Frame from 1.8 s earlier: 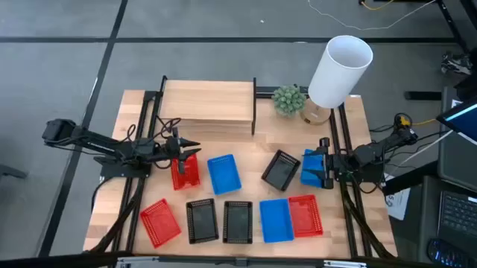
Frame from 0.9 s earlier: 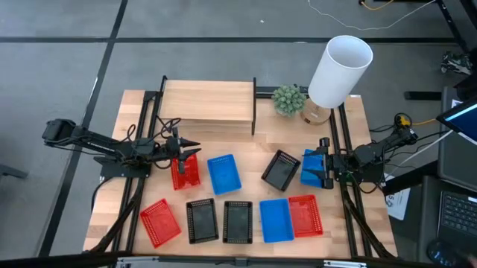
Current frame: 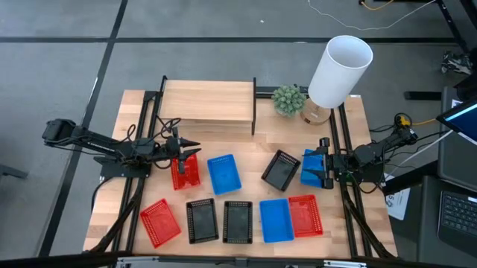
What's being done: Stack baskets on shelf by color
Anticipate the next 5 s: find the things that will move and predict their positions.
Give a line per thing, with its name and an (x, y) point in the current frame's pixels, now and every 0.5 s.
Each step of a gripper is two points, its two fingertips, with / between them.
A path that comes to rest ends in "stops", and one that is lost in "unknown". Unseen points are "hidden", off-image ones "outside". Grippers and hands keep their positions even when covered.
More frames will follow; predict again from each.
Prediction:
robot's left gripper: (200, 144)/(201, 148) (200, 144)/(201, 148) (200, 144)/(201, 148) (200, 144)/(201, 148) (200, 144)/(201, 148) (200, 144)/(201, 148) (200, 144)/(201, 148) (201, 148)/(202, 151) (202, 144)/(201, 148) (209, 135)/(209, 141) (211, 123)/(213, 127)
robot's right gripper: (303, 170)/(302, 156) (303, 170)/(302, 156) (303, 170)/(302, 156) (303, 170)/(302, 156) (303, 170)/(302, 156) (303, 170)/(302, 156) (303, 170)/(302, 156) (307, 170)/(304, 157) (318, 162)/(312, 151) (313, 141)/(313, 132) (311, 139)/(314, 129)

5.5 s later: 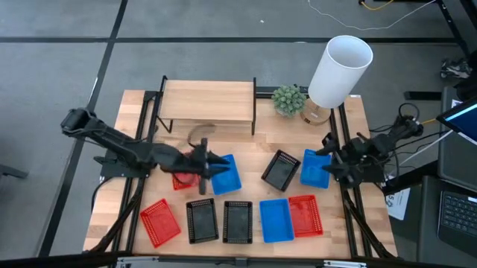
blue plastic basket: (316, 169) (316, 169) (316, 169) (316, 169) (319, 161) (279, 127) (261, 112) (250, 102) (241, 96) stops
robot's left gripper: (231, 163)/(231, 168) (225, 167)/(226, 172) (225, 167)/(226, 172) (225, 167)/(226, 171) (225, 162)/(226, 167) (206, 160)/(206, 165) (194, 154)/(194, 158) (198, 154)/(199, 158) stops
robot's right gripper: (319, 168)/(313, 155) (313, 183)/(318, 173) (320, 191)/(324, 179) (319, 188)/(322, 178) (324, 183)/(324, 183) (282, 151)/(282, 151) (242, 104)/(242, 104) (248, 112)/(248, 112) (248, 115)/(249, 113) (243, 115)/(245, 110) (242, 114)/(245, 110)

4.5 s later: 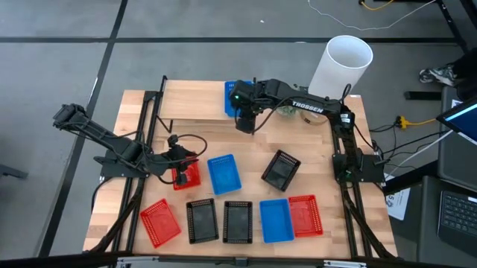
blue plastic basket: (224, 174) (224, 174) (224, 174) (224, 174) (224, 174) (224, 174) (225, 174) (222, 157) (223, 114) (238, 84) (240, 92)
robot's left gripper: (199, 155)/(200, 159) (199, 155)/(200, 159) (198, 155)/(199, 159) (200, 155)/(201, 159) (199, 157)/(200, 161) (190, 155)/(190, 160) (190, 163)/(190, 168) stops
robot's right gripper: (243, 115)/(245, 110) (242, 114)/(245, 110) (238, 108)/(241, 103) (260, 134)/(262, 128) (234, 176)/(234, 170) (230, 191)/(229, 185) (234, 193)/(234, 187) (235, 184)/(235, 183) (223, 118)/(224, 118) (240, 103)/(240, 103) (242, 108)/(243, 106)

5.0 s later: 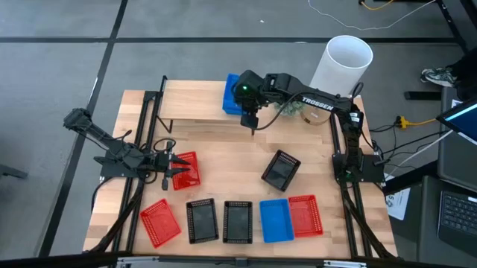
blue plastic basket: (277, 220) (277, 220) (277, 220) (277, 220) (277, 220) (277, 220) (277, 220) (277, 220) (274, 217) (260, 175) (248, 129)
robot's right gripper: (242, 108)/(243, 106) (242, 112)/(242, 107) (268, 164)/(268, 159) (277, 228)/(277, 223) (291, 237)/(290, 232) (283, 240)/(283, 236) (281, 240)/(280, 235) (283, 246)/(283, 239) (277, 239)/(277, 238) (268, 215)/(268, 215) (253, 144)/(253, 144)

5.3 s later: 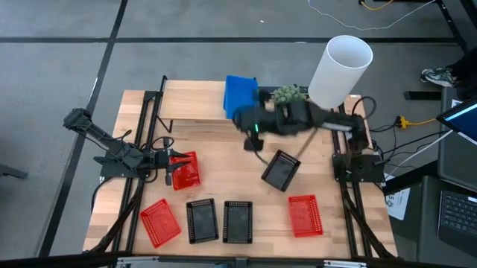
blue plastic basket: (241, 98) (239, 89) (243, 86) (242, 91) (240, 94) stops
robot's left gripper: (190, 156)/(191, 161) (190, 156)/(191, 161) (190, 156)/(191, 161) (190, 156)/(191, 161) (190, 156)/(191, 161) (190, 156)/(191, 161) (190, 155)/(191, 159) (189, 151)/(190, 154) (189, 165)/(189, 169) (186, 175)/(187, 181) (187, 180)/(188, 186)
robot's right gripper: (243, 118)/(243, 118) (238, 104)/(238, 104) (241, 101)/(241, 101) (242, 102)/(243, 100) (238, 106)/(240, 100) (241, 106)/(242, 100) (263, 147)/(264, 141) (288, 171)/(290, 166) (285, 158)/(289, 153) (294, 142)/(298, 138) (296, 146)/(299, 141)

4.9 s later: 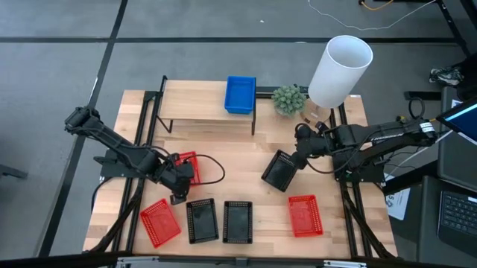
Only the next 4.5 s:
red plastic basket: (185, 170) (185, 170) (186, 165) (187, 138) (178, 104) (176, 96) stops
robot's left gripper: (188, 179)/(189, 185) (189, 184)/(189, 190) (188, 187)/(189, 189) (185, 149)/(185, 149) (174, 117)/(174, 117) (174, 110)/(174, 110) (173, 109)/(173, 111) (168, 111)/(168, 114) (167, 107)/(167, 110) (173, 101)/(173, 105)

